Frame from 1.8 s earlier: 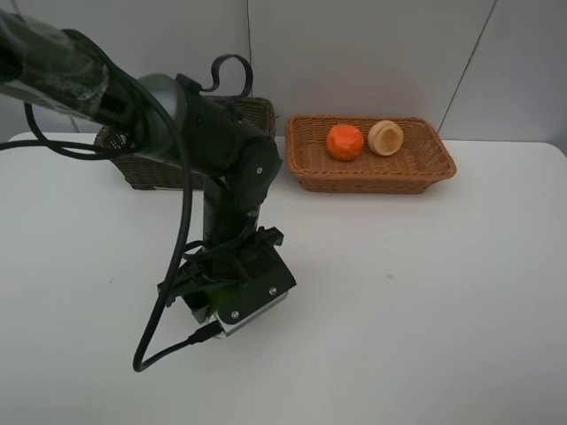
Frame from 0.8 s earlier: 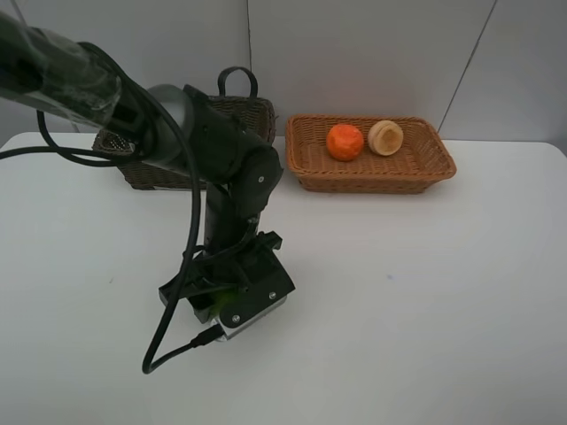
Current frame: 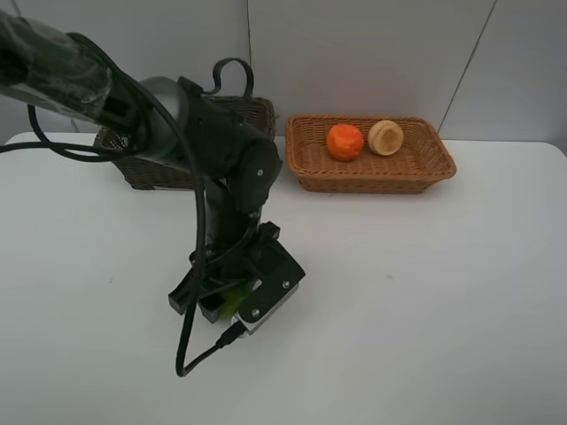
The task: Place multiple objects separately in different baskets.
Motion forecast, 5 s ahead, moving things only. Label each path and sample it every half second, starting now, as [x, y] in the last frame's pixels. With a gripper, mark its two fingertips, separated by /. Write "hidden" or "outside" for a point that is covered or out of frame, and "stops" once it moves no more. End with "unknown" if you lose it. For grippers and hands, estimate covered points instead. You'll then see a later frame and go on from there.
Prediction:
green mango: [232, 297] [242, 255] [270, 194] [307, 118] [331, 88] [342, 92] [339, 128] [337, 135] [345, 151] [352, 159] [352, 159]
black robot gripper: [212, 319]/[252, 287] [230, 259]/[267, 266] [253, 188]/[301, 207] [285, 114]/[342, 120] [309, 85]/[361, 88] [322, 90]/[367, 91] [318, 126]/[358, 129] [316, 128]/[358, 132] [313, 126]/[360, 132] [303, 111]/[353, 122] [289, 86]/[340, 105]

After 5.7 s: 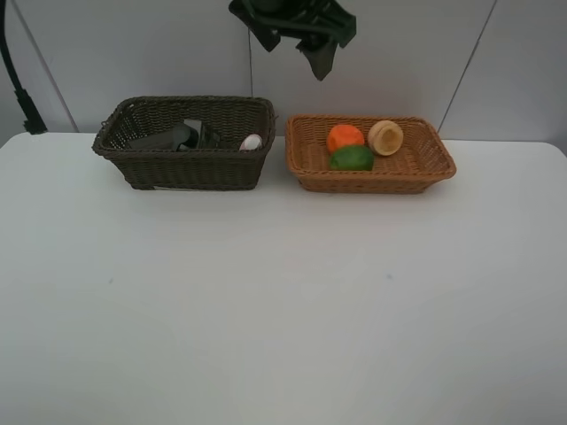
black robot gripper: [269, 50]/[321, 80] [150, 92]/[188, 114] [78, 117]/[108, 135] outside outside outside outside outside outside outside outside

